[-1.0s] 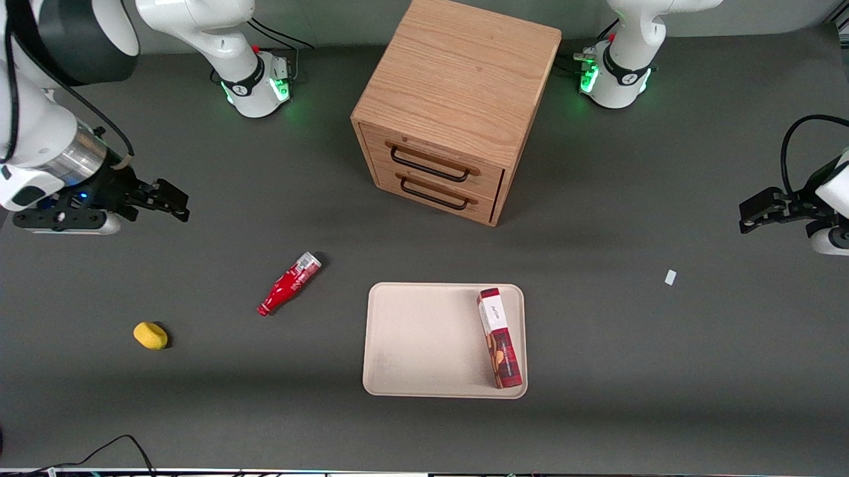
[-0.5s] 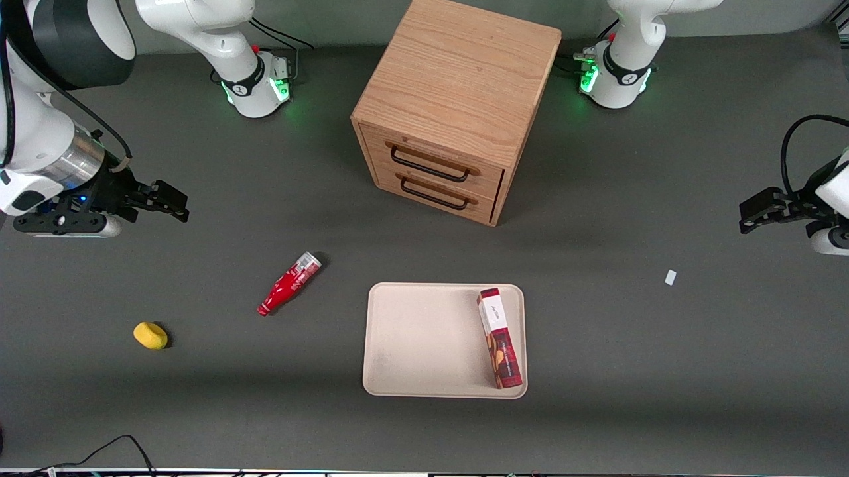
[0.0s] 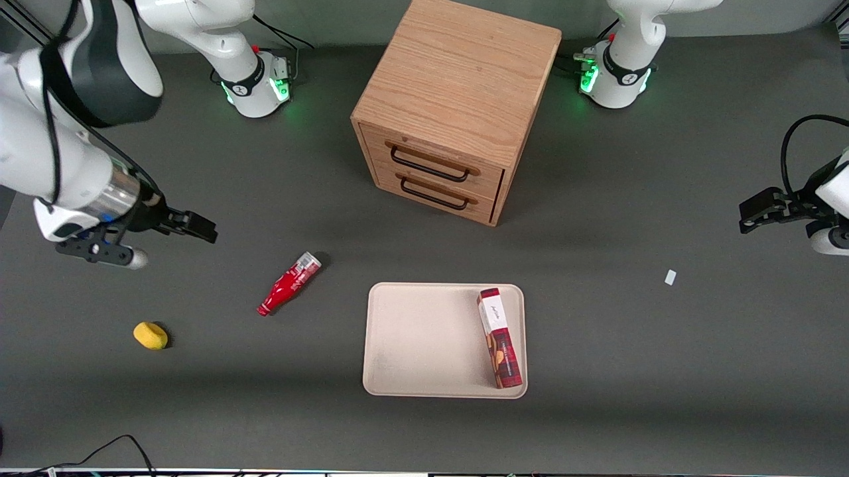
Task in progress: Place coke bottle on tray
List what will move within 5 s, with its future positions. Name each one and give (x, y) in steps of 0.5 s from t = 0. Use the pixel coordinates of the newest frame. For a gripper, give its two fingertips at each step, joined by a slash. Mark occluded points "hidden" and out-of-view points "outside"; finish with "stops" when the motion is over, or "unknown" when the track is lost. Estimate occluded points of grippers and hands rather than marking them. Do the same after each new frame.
red coke bottle: (291, 284) (291, 284) (291, 284) (291, 284) (291, 284) (288, 286) (272, 294) (294, 306) (336, 318) (361, 328) (386, 338)
gripper: (174, 231)/(215, 239) (231, 249)/(264, 268) (258, 263)/(284, 287) (274, 269)/(296, 293) (282, 274)/(301, 294) (286, 281)/(299, 294) (267, 286)/(284, 299) (275, 301)/(299, 308) (354, 335)/(378, 332) (372, 335)/(394, 332) (381, 340)/(401, 337)

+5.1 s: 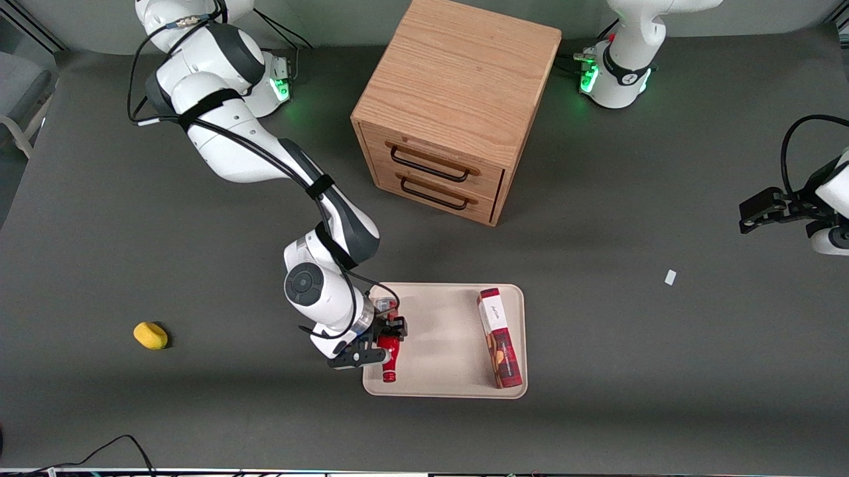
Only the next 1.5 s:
red coke bottle: (389, 339) (396, 341) (404, 342) (413, 341)
gripper: (382, 340)/(402, 338) (376, 345)/(406, 341) (368, 351)/(403, 346) (273, 329)/(313, 330)

